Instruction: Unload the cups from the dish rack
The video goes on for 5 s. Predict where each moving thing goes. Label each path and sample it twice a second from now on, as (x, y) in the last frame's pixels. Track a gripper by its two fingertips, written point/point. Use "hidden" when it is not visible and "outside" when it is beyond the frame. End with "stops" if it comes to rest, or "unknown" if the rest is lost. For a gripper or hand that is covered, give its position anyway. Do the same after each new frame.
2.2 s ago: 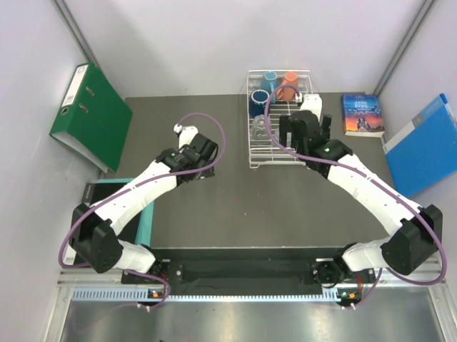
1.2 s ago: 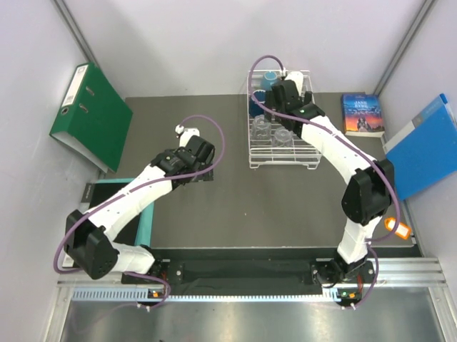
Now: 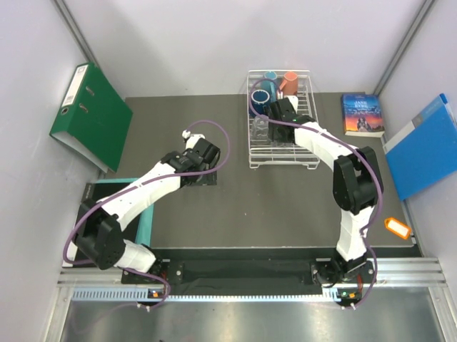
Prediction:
clear glass tumbler: (283, 135) (283, 135) (277, 128) (263, 137) (251, 138) (246, 139) (242, 141) (227, 142) (199, 144) (172, 145) (160, 144)
robot's left gripper: (182, 181)/(208, 180) (182, 180)/(208, 179) (194, 156)/(217, 146) (223, 137)/(230, 125) (240, 139)/(245, 131) (245, 147)/(248, 143) (246, 145)/(246, 145) (242, 144)/(243, 144) (205, 125)/(207, 124) (177, 136)/(179, 135) (166, 138)/(168, 137)
robot's right gripper: (275, 138)/(290, 139) (276, 136)/(294, 136) (280, 113)/(296, 116) (262, 124)/(265, 129) (250, 128)/(251, 133) (241, 129)/(242, 133) (237, 131)/(239, 138) (236, 132)/(247, 137) (274, 105)/(293, 115) (285, 126)/(312, 134) (291, 141)/(318, 145)

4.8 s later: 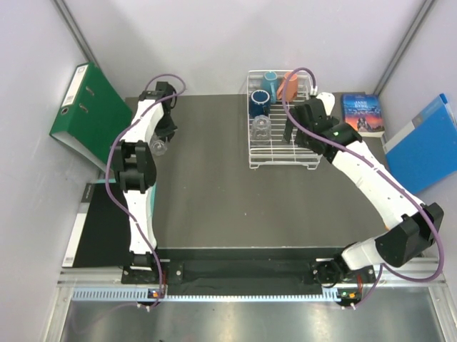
robot's left gripper: (166, 142)/(168, 142) (168, 140)/(170, 139) (164, 141)/(179, 134) (156, 126)/(175, 112) (194, 157)/(219, 152) (184, 165)/(210, 159) (185, 168)/(210, 163) (190, 169)/(215, 164) (192, 171)/(217, 166) stops
robot's right gripper: (290, 136)/(318, 141) (290, 144)/(317, 147) (288, 146)/(315, 148) (284, 138)/(311, 141) (257, 125)/(281, 125) (248, 124)/(271, 123) (249, 127)/(271, 127) (250, 127)/(272, 127) (254, 122)/(276, 123) (257, 127)/(271, 127) (260, 127)/(276, 127)

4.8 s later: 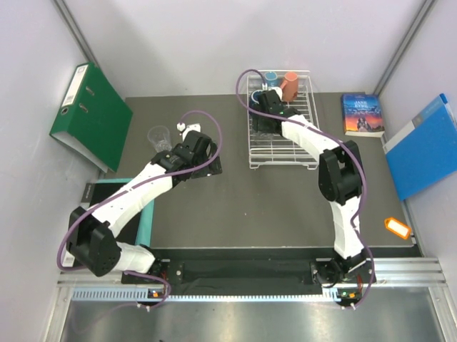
clear glass tumbler: (261, 128) (273, 133) (271, 137) (262, 140) (260, 142) (260, 145) (261, 144) (234, 136) (187, 144) (166, 165) (160, 170)
robot's left gripper: (193, 172)/(218, 168) (198, 162)/(222, 156) (231, 139)/(240, 127) (252, 137)/(255, 128) (258, 134)/(258, 130) (260, 137)/(260, 131) (263, 135)/(263, 134) (245, 119)/(246, 118) (190, 137)/(191, 136) (170, 165)/(171, 164) (168, 164)/(169, 164)
robot's right gripper: (257, 129)/(273, 129) (269, 117)/(287, 119) (264, 136)/(272, 142) (261, 131)/(265, 136) (257, 134)/(259, 139) (258, 139)/(258, 142) (259, 142)/(262, 143) (267, 125)/(282, 130) (291, 133)/(315, 140) (290, 142)/(315, 148) (286, 146)/(310, 151)

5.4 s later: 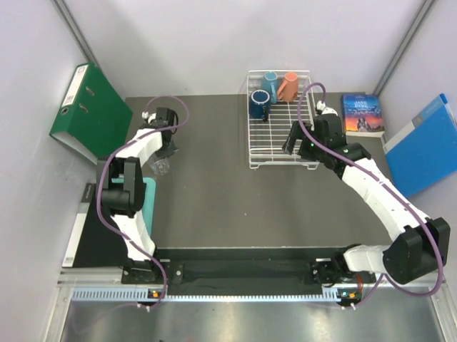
white wire dish rack: (283, 119) (283, 119) (283, 119) (283, 119) (283, 119) (283, 119) (282, 119) (283, 126) (285, 134) (292, 151) (290, 163)
dark blue mug: (259, 104) (259, 104) (259, 104) (259, 104) (259, 104) (259, 104) (259, 103) (262, 109) (266, 115) (272, 131) (270, 143)
light blue mug: (270, 85) (270, 85) (270, 85) (270, 85) (270, 85) (270, 85) (270, 85) (274, 90) (279, 97) (286, 112) (284, 123)
salmon orange mug: (288, 86) (288, 86) (288, 86) (288, 86) (288, 86) (288, 86) (288, 86) (293, 93) (298, 101) (306, 115) (305, 125)
robot's left gripper: (164, 157)/(166, 157) (159, 162)/(172, 156) (166, 147)/(190, 137) (207, 152)/(230, 148) (230, 133)/(253, 130) (231, 138)/(253, 135) (243, 140)/(250, 139) (245, 140)/(246, 140) (249, 154)/(249, 154) (256, 171)/(256, 171) (252, 185)/(252, 185)
robot's right gripper: (285, 147)/(309, 152) (284, 148)/(308, 154) (284, 145)/(308, 150) (291, 137)/(316, 142) (304, 122)/(328, 128) (311, 128)/(332, 135) (315, 138)/(319, 139) (314, 145)/(314, 145) (318, 158)/(319, 158) (326, 177)/(326, 178) (326, 191)/(326, 191)

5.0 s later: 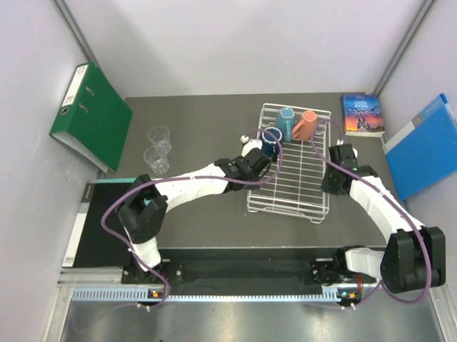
white wire dish rack: (291, 162) (273, 164) (252, 164) (234, 162) (224, 161) (217, 161) stops
dark blue mug: (271, 143) (252, 146) (230, 148) (212, 146) (202, 146) (196, 145) stops
light blue mug: (285, 123) (265, 125) (241, 126) (223, 124) (213, 124) (206, 123) stops
salmon orange mug: (306, 125) (286, 126) (262, 126) (243, 124) (233, 123) (227, 122) stops
robot's left gripper: (253, 184)/(253, 184) (239, 191)/(239, 191) (215, 194)/(215, 194) (196, 193)/(196, 193) (185, 193)/(186, 193) (181, 193)/(181, 193) (184, 193)/(186, 193) (178, 188)/(200, 186) (189, 161)/(201, 157) (207, 165)/(217, 162) (203, 163)/(213, 158)
robot's right gripper: (326, 190)/(326, 190) (311, 189)/(311, 189) (288, 187)/(288, 187) (268, 183)/(268, 183) (256, 182)/(256, 182) (249, 182)/(252, 182) (241, 173)/(258, 172) (235, 154)/(254, 153) (248, 137)/(267, 136) (258, 144)/(277, 143) (262, 148)/(281, 147)

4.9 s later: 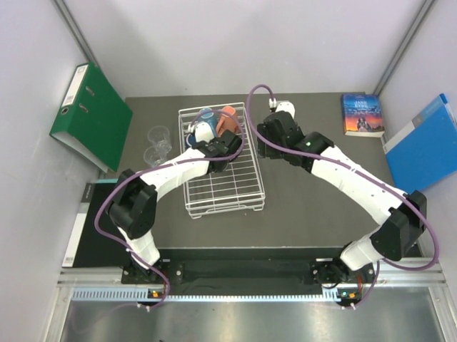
dark blue mug: (198, 145) (196, 145) (196, 145) (196, 144) (204, 138) hidden (227, 135) (237, 134) (242, 140) (243, 138) (245, 135)
robot's left gripper: (204, 164)/(214, 159) (199, 167)/(208, 162) (198, 164)/(206, 159) (201, 161)/(203, 160) (206, 158)/(209, 157) (211, 143)/(214, 143) (229, 155)/(231, 154) (239, 152)/(241, 151) (246, 159)/(247, 158) stops
robot's right gripper: (262, 149)/(280, 147) (264, 157)/(282, 155) (268, 162)/(286, 160) (265, 162)/(282, 160) (264, 162)/(281, 160) (262, 159)/(279, 158) (266, 134)/(276, 138) (255, 131)/(258, 133) (244, 128)/(247, 131) (251, 134)/(257, 136) (255, 146)/(261, 148)

